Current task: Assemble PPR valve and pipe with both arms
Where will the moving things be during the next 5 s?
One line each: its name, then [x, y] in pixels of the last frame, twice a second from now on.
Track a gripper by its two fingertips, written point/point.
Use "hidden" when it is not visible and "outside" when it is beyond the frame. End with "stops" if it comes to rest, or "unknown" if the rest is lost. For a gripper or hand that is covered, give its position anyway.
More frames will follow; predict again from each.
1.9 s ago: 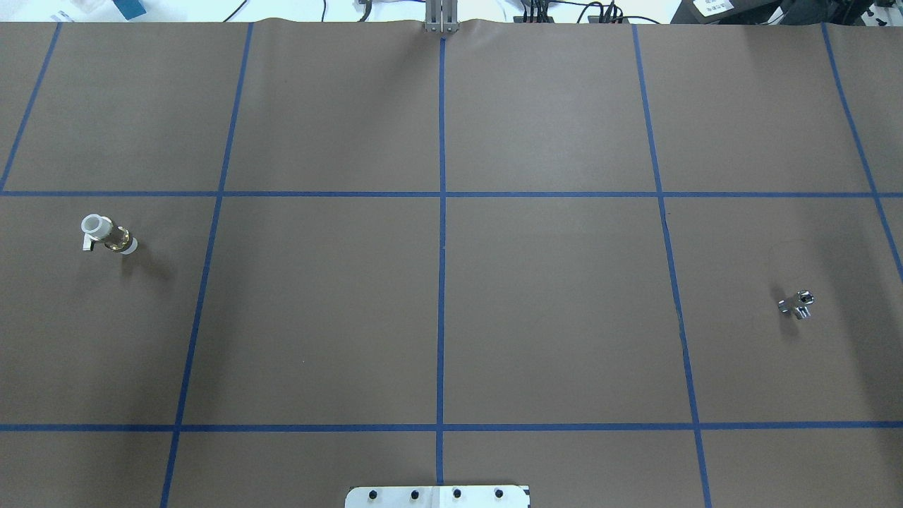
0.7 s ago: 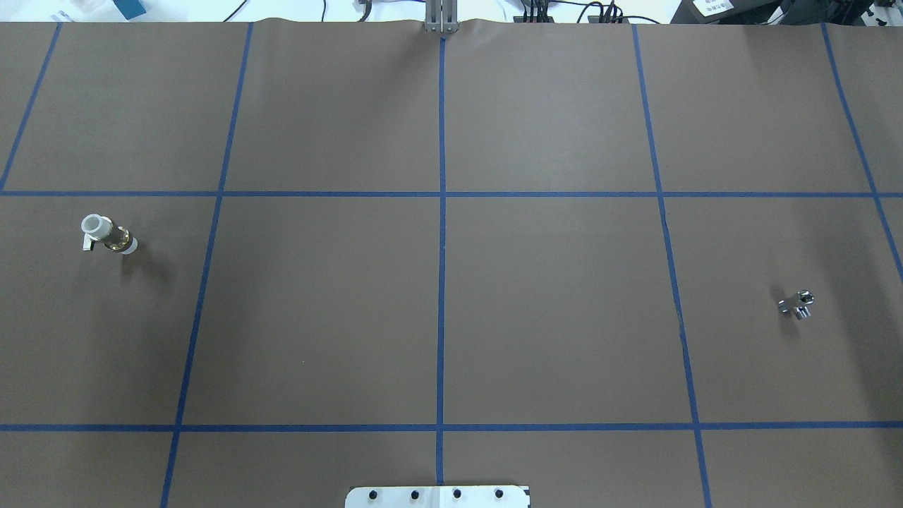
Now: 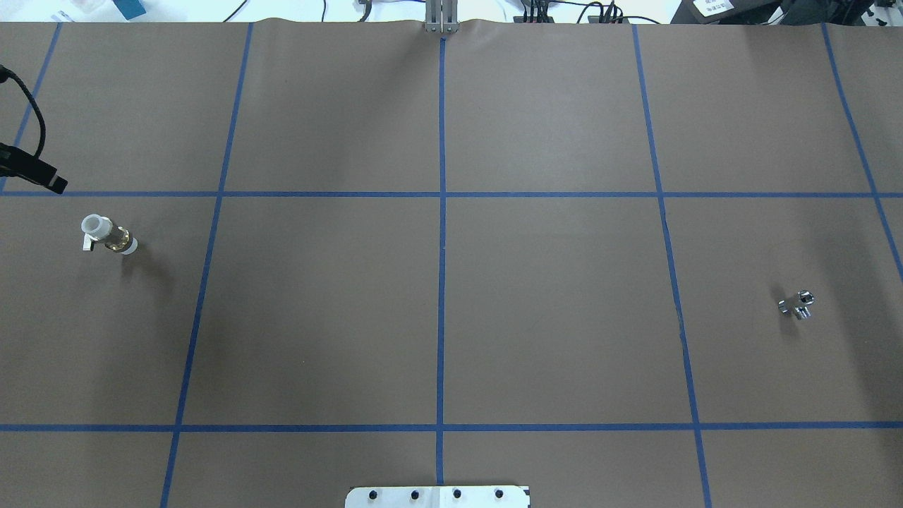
white and brass PPR valve: [109, 234] [109, 234] [109, 234] [109, 234] [109, 234] [110, 234] [112, 234] [115, 233] [146, 236] [235, 246] [310, 255]
left gripper: [61, 193]/[66, 182] [92, 220]/[98, 208] [116, 243]/[123, 229] [123, 250]/[130, 236] [123, 249]/[130, 235] [121, 245]/[128, 232] [120, 244]/[127, 231] [119, 242]/[126, 230] [146, 243]/[156, 232] [229, 250]/[248, 243] [300, 256]/[326, 253]

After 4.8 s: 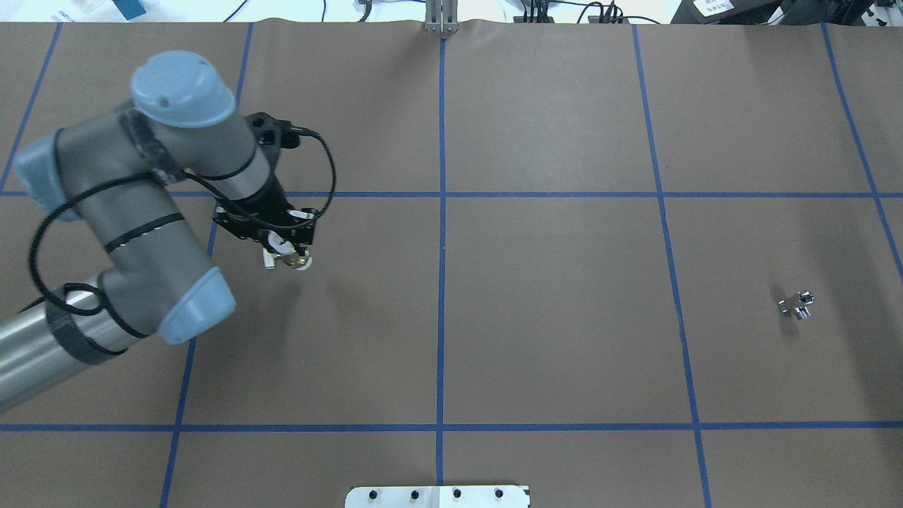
white and brass PPR valve: [288, 253] [343, 259] [399, 266] [440, 271] stops
left gripper: [278, 254]/[303, 250] [333, 260]/[359, 257] [388, 265]/[416, 264] [429, 270]/[457, 270] [428, 271]/[457, 271] [426, 272]/[458, 272] [422, 271]/[464, 271] [390, 266]/[430, 262] [320, 253]/[342, 242] outside outside

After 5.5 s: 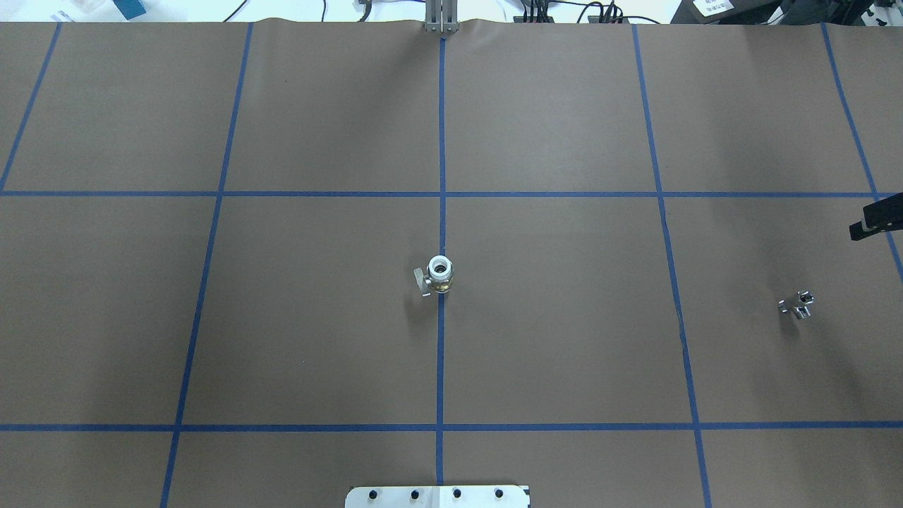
small chrome pipe fitting: [797, 305] [797, 305] [797, 305] [797, 305] [797, 305] [797, 305] [797, 305] [766, 283] [721, 252] [652, 235] [548, 232]
right gripper: [849, 227]/[852, 240] [821, 241]/[824, 254] [812, 249]/[816, 262] [793, 261]/[795, 273] [771, 274]/[774, 285] [775, 284]/[779, 296] [786, 295]/[790, 306] [756, 275]/[764, 285] [712, 247]/[724, 254] [644, 231]/[659, 236] [539, 227]/[557, 232]

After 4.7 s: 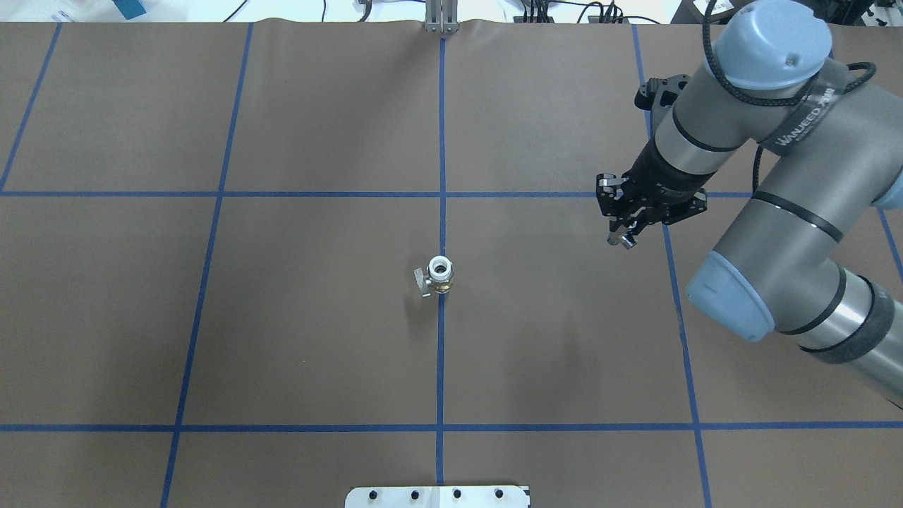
small chrome pipe fitting: [622, 234] [513, 230] [444, 229] [430, 245] [435, 251] [437, 254] [437, 255] [437, 259] stops
right gripper: [615, 230]/[631, 234] [503, 226]/[523, 230] [434, 225]/[454, 229] [421, 241]/[440, 244] [427, 246]/[445, 249] [429, 249]/[447, 252] [429, 251]/[447, 254] [428, 255]/[447, 258] [427, 258]/[447, 261] [430, 259]/[450, 262] [427, 253]/[456, 257]

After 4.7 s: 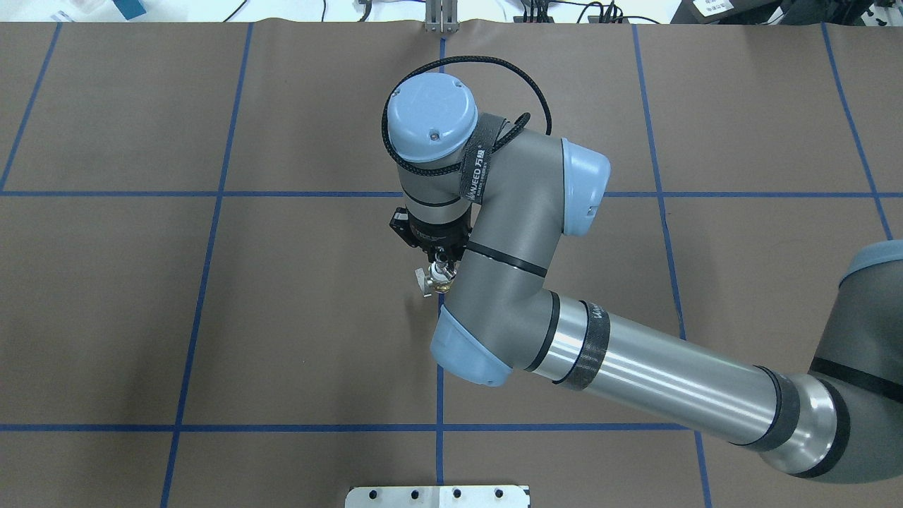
right gripper: [432, 260]/[451, 262] [425, 249]/[458, 254] [418, 239]/[465, 246] [411, 229]/[471, 237] [466, 159]/[536, 181] [609, 124]/[680, 134] [793, 140]/[849, 145] outside outside outside outside

